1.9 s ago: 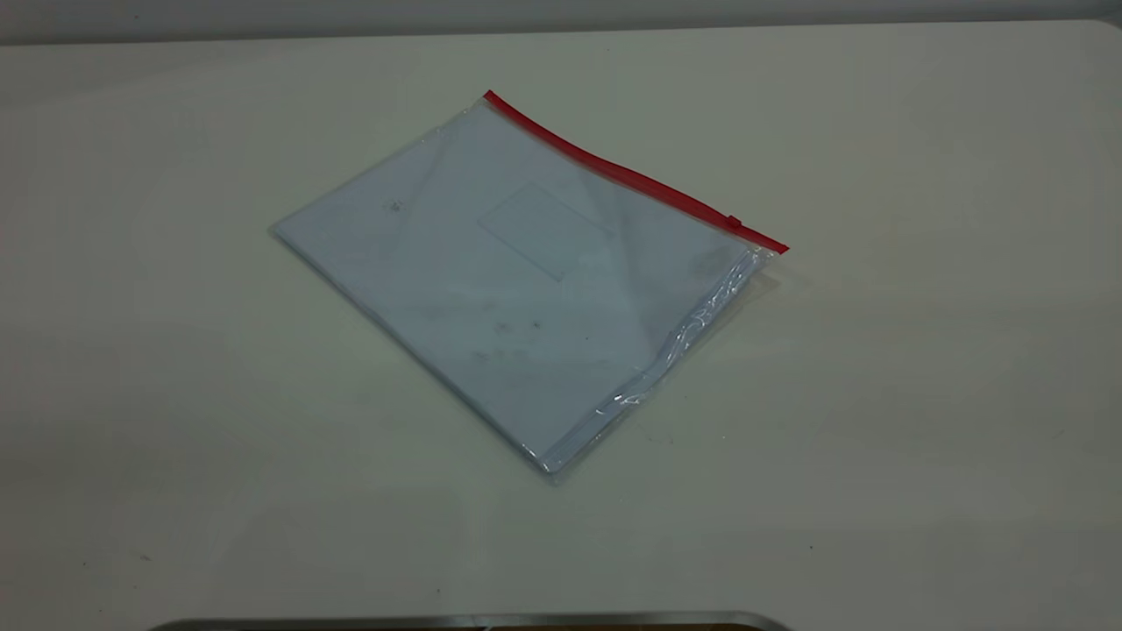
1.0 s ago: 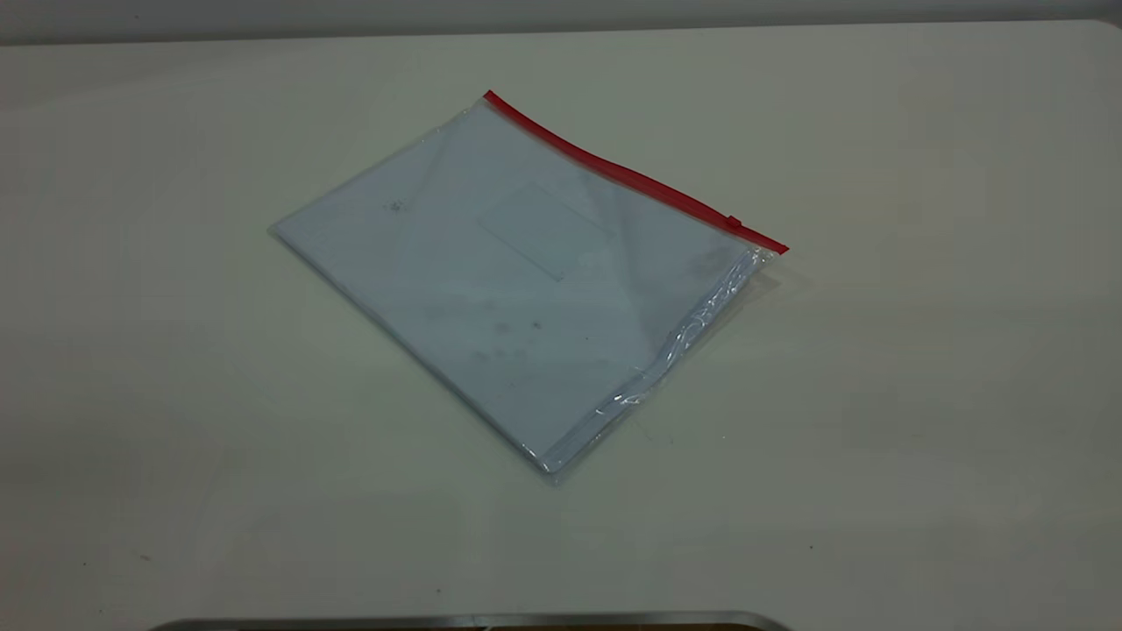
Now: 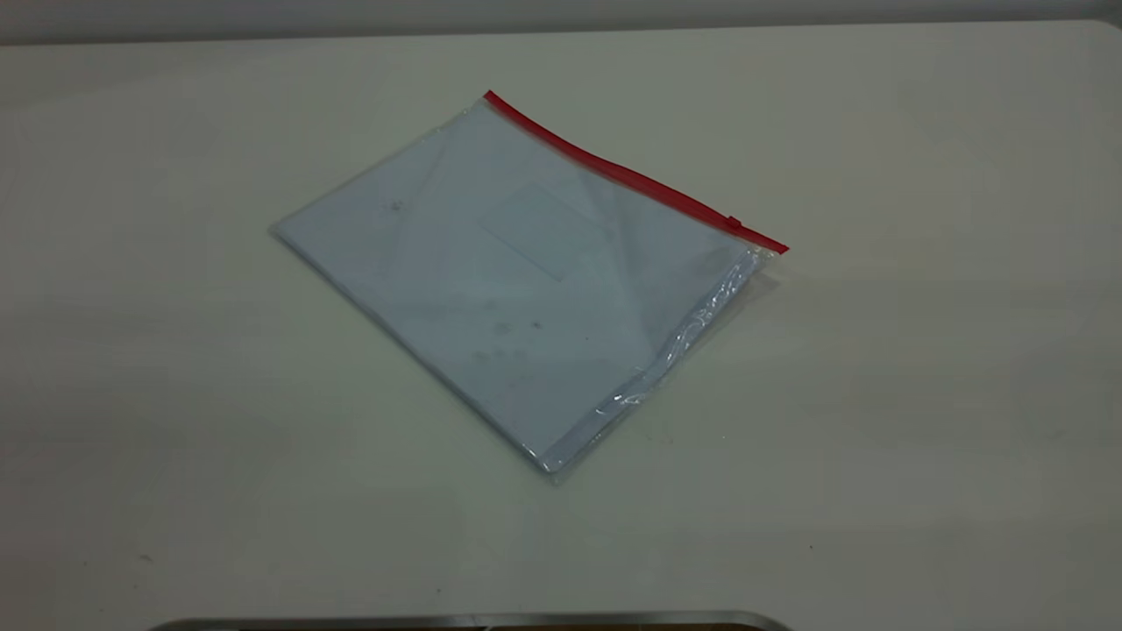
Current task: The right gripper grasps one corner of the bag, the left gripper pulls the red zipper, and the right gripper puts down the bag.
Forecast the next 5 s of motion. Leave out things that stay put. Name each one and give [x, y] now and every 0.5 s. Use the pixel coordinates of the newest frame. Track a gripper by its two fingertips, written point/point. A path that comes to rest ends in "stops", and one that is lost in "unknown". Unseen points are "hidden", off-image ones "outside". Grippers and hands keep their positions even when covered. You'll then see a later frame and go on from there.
clear plastic bag with red zipper: [524, 273] [524, 273] [524, 273] [524, 273] [524, 273] [522, 273] [539, 329] [547, 341] [524, 321] [509, 319] [507, 316]
robot's left gripper: outside outside outside outside outside outside outside outside outside [582, 57]/[614, 63] [607, 92]/[635, 97]
robot's right gripper: outside outside [950, 141]/[1015, 160] [795, 219]/[838, 242] [752, 267]/[789, 290] [717, 258]/[747, 279] [698, 262]/[699, 264] [805, 170]/[807, 170] [660, 177]/[662, 177] [656, 169]/[658, 168] [655, 168]/[657, 167]

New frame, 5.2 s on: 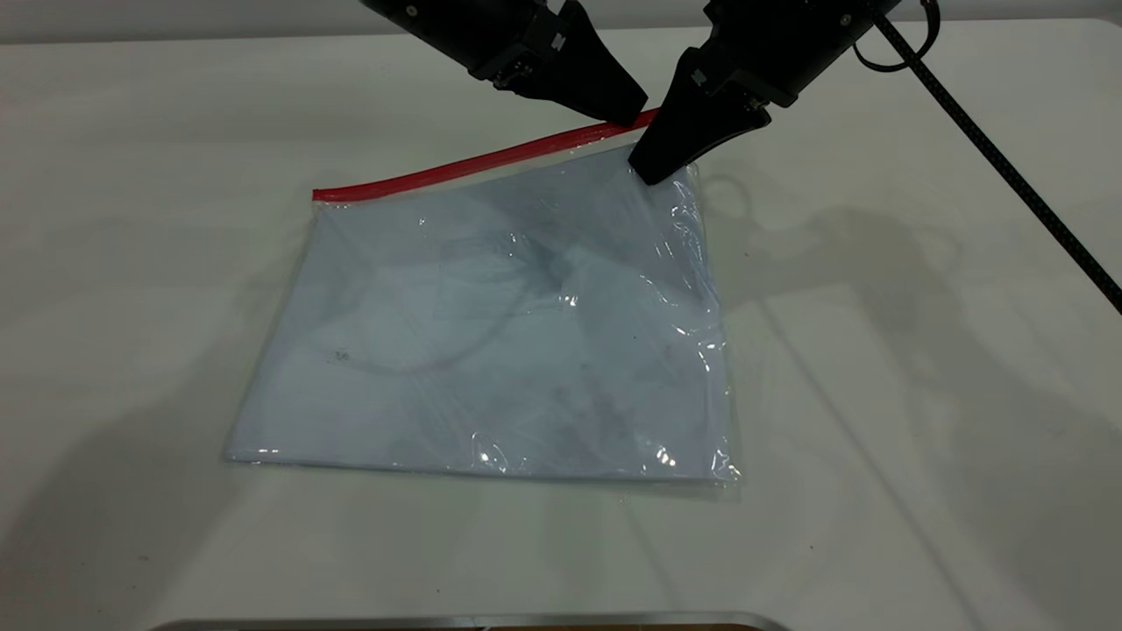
clear plastic bag with red zipper: [507, 315] [505, 314] [505, 314] [504, 309] [515, 289] [535, 276] [568, 258] [607, 232] [624, 225] [616, 250] [608, 274]
robot's left gripper: [611, 93]/[637, 98] [614, 98]/[640, 104] [618, 109]/[639, 114] [626, 109]/[630, 110] [587, 84]/[591, 85] [534, 109]/[537, 110] [500, 127]/[503, 129] [438, 139]/[443, 142] [371, 172]/[376, 174] [369, 160]/[378, 164] outside
robot's right gripper: [654, 167]/[656, 166] [651, 163]/[652, 163] [651, 164]/[653, 163] [650, 163]/[652, 163] [650, 116]/[652, 116] [645, 87]/[647, 87] [674, 51]/[675, 52] [701, 16]/[702, 18] outside outside [730, 83]/[731, 84]

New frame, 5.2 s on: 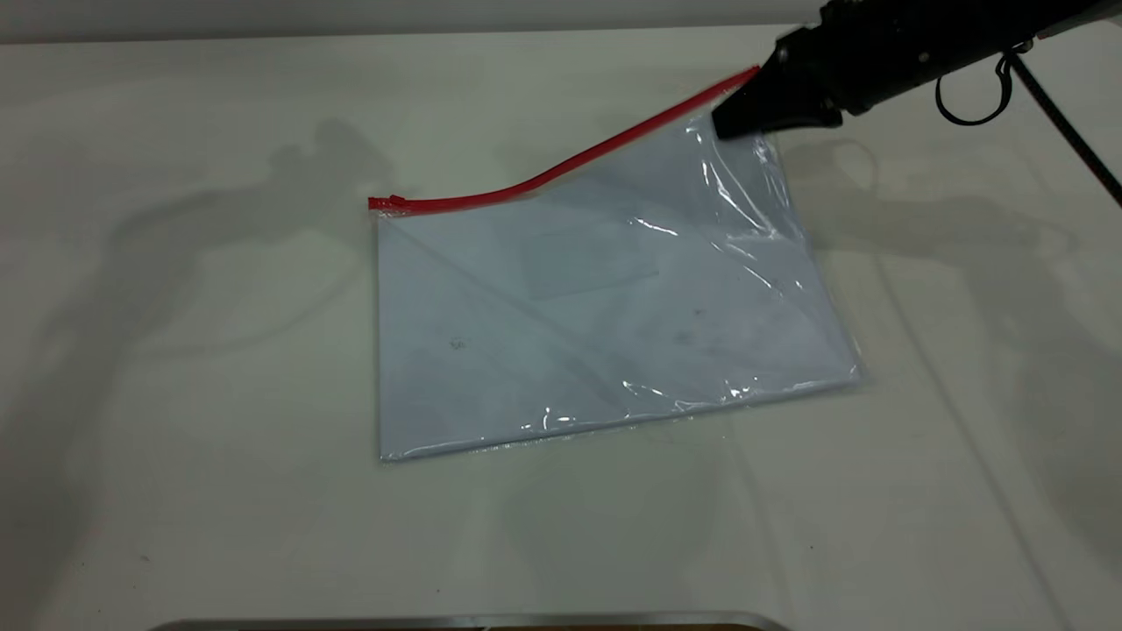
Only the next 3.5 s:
robot's right gripper: [730, 127]/[734, 129] [881, 111]/[915, 95] outside outside outside outside outside outside

